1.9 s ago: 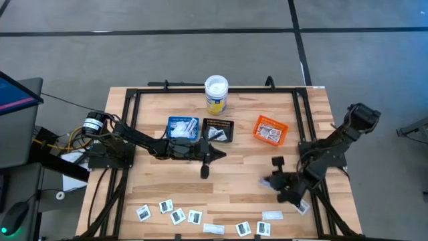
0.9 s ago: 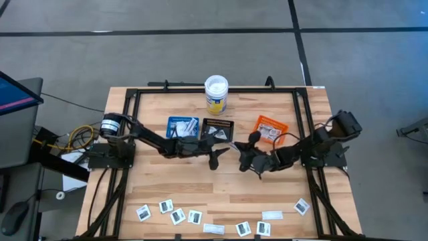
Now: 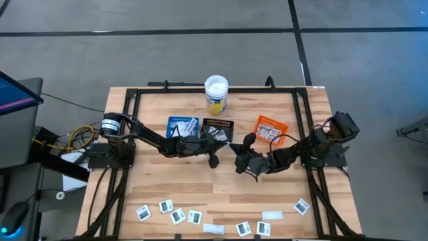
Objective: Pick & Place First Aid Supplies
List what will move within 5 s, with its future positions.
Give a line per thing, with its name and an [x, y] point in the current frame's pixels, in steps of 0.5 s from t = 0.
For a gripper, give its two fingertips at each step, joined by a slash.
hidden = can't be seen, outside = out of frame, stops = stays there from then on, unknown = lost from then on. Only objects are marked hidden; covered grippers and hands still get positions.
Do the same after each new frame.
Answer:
white wrapped adhesive bandage: [232, 148] [231, 147] [230, 146] [229, 147] [229, 149] [229, 149] [229, 149] [228, 147] [212, 141] [191, 134] [183, 128]
robot's left gripper: [227, 143]/[227, 143] [227, 144]/[227, 144] [227, 146]/[227, 146] [229, 150]/[229, 150] [229, 149]/[229, 150] [228, 149]/[228, 150] [228, 149]/[228, 150] [228, 149]/[228, 149] [206, 131]/[206, 131] [184, 125]/[185, 126] [185, 128]/[185, 128]
robot's right gripper: [230, 144]/[230, 144] [233, 141]/[234, 138] [231, 150]/[233, 144] [230, 150]/[231, 145] [230, 150]/[230, 149] [231, 150]/[231, 150] [231, 150]/[232, 150] [233, 151]/[233, 150] stops

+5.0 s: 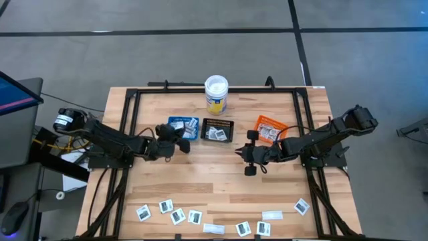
square white wipe packet: [302, 206] [302, 206] [302, 206] [302, 206] [302, 206] hidden hidden [257, 177] [257, 177] [257, 176] [254, 173]
robot's left gripper: [185, 128]/[185, 128] [184, 125]/[186, 126] [183, 123]/[186, 125] [186, 129]/[188, 132] [187, 132]/[190, 135] stops
robot's right gripper: [235, 151]/[235, 150] [235, 151]/[235, 150] [235, 153]/[235, 151] [242, 169]/[241, 165] [291, 197]/[290, 192] [297, 210]/[298, 206] [285, 204]/[284, 200] [249, 170]/[249, 166] [260, 175]/[259, 171] [259, 178]/[259, 171] [256, 171]/[256, 170]

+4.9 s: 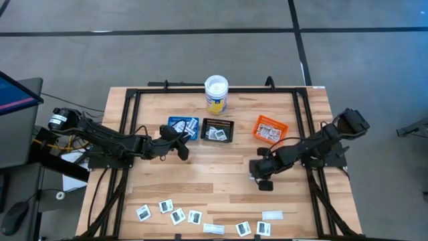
square white wipe packet: [255, 174] [247, 167] [238, 160] [231, 154] [231, 152] [231, 150] [229, 145] [226, 136] [224, 131] stops
robot's left gripper: [189, 133]/[191, 136] [189, 133]/[191, 135] [189, 133]/[191, 135] [189, 133]/[191, 135] [189, 133]/[192, 136] [189, 133]/[192, 136] [190, 133]/[192, 136] [190, 133]/[192, 136] [201, 149]/[202, 153] [203, 178]/[203, 183] [171, 190]/[175, 197]
robot's right gripper: [257, 172]/[257, 170] [232, 150]/[232, 148] [233, 143]/[233, 140] [232, 154]/[234, 148] [231, 151]/[233, 147] [236, 151]/[236, 151] [226, 133]/[226, 132] [223, 133]/[224, 129] [241, 156]/[240, 152] [254, 159]/[253, 154] [254, 159]/[253, 155]

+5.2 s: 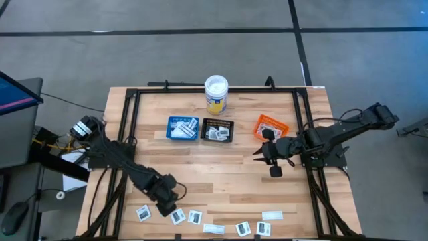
square white wipe packet: hidden hidden hidden hidden hidden hidden [208, 143] [216, 132] stops
robot's left gripper: [160, 196]/[164, 203] [159, 202]/[162, 208] [168, 198]/[168, 198] [173, 196]/[174, 198] [169, 198]/[171, 202] [181, 189]/[181, 189] [209, 137]/[209, 137] [211, 127]/[212, 130] [216, 144]/[218, 148] [205, 180]/[205, 187] [186, 204]/[187, 212]

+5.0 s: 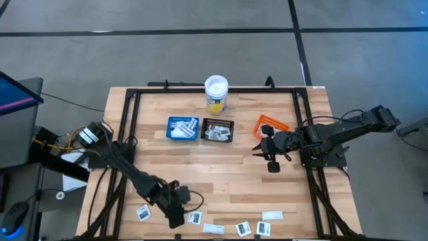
square white wipe packet: hidden [179, 218] [177, 222] [180, 211] [191, 194] [191, 194] [191, 194] [191, 194] [197, 187] [211, 144] [217, 130]
robot's left gripper: [186, 204]/[187, 212] [179, 211]/[179, 219] [175, 209]/[174, 216] [179, 205]/[179, 205] [202, 171]/[202, 171] [189, 191]/[189, 195] [190, 186]/[190, 192] [188, 187]/[189, 193] [195, 187]/[195, 188] [213, 135]/[213, 135] [211, 126]/[213, 128]

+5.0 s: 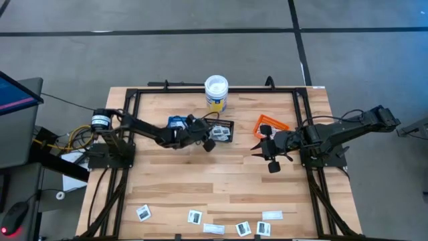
square white wipe packet: [143, 213] [143, 213] [143, 213] [143, 213] [143, 213] [148, 210] [158, 205] hidden [171, 188] [175, 181] [187, 162]
robot's left gripper: [211, 126]/[213, 128] [216, 151]/[217, 154] [178, 191]/[178, 195] [141, 211]/[144, 214] [137, 204]/[143, 209] [145, 202]/[146, 203] [166, 190]/[166, 190] [175, 182]/[176, 182] [171, 186]/[172, 189] [178, 176]/[178, 176] [187, 157]/[187, 157]
robot's right gripper: [252, 154]/[251, 150] [252, 154]/[251, 150] [250, 154]/[249, 149] [250, 154]/[249, 149] [250, 154]/[249, 149] [250, 154]/[249, 149] [250, 154]/[249, 149] [249, 153]/[249, 149] [249, 153]/[249, 149] [249, 154]/[249, 149] [236, 149]/[236, 144]

